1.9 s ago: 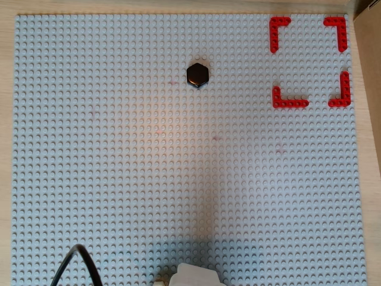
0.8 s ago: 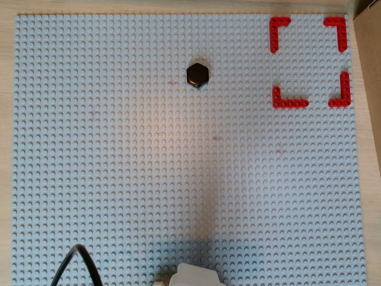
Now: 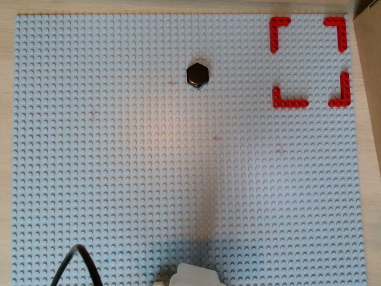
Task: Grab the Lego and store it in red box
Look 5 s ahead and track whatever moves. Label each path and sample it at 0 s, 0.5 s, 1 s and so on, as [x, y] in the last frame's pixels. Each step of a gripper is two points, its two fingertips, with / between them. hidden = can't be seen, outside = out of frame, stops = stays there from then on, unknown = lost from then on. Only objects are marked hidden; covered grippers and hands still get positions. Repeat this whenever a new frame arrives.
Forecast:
white robot gripper: outside outside outside outside [149, 137]/[191, 129] [149, 113]/[191, 106] [150, 88]/[192, 84] [166, 79]/[207, 77] [181, 78]/[214, 78] [186, 77]/[210, 77] [204, 79]/[227, 80]

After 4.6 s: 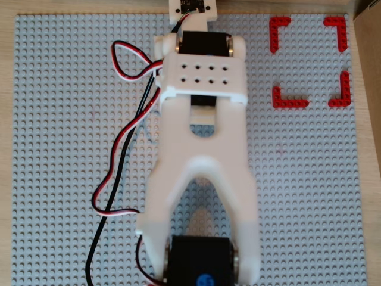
white robot gripper: [188, 76]/[209, 76] [208, 80]/[232, 81] [228, 83]/[254, 85] [250, 81]/[276, 84] [273, 74]/[298, 79] [297, 68]/[320, 75] [296, 66]/[321, 73] [291, 64]/[318, 72] [281, 63]/[313, 74] [267, 63]/[307, 79] [231, 143]/[260, 155]

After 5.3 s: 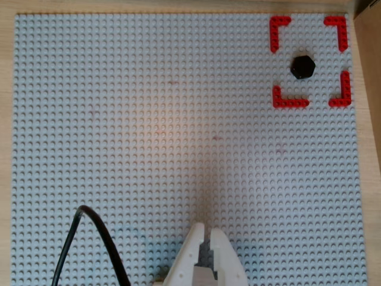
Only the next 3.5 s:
white robot gripper: [200, 223]/[215, 228] [199, 243]/[214, 249] outside outside outside outside outside outside

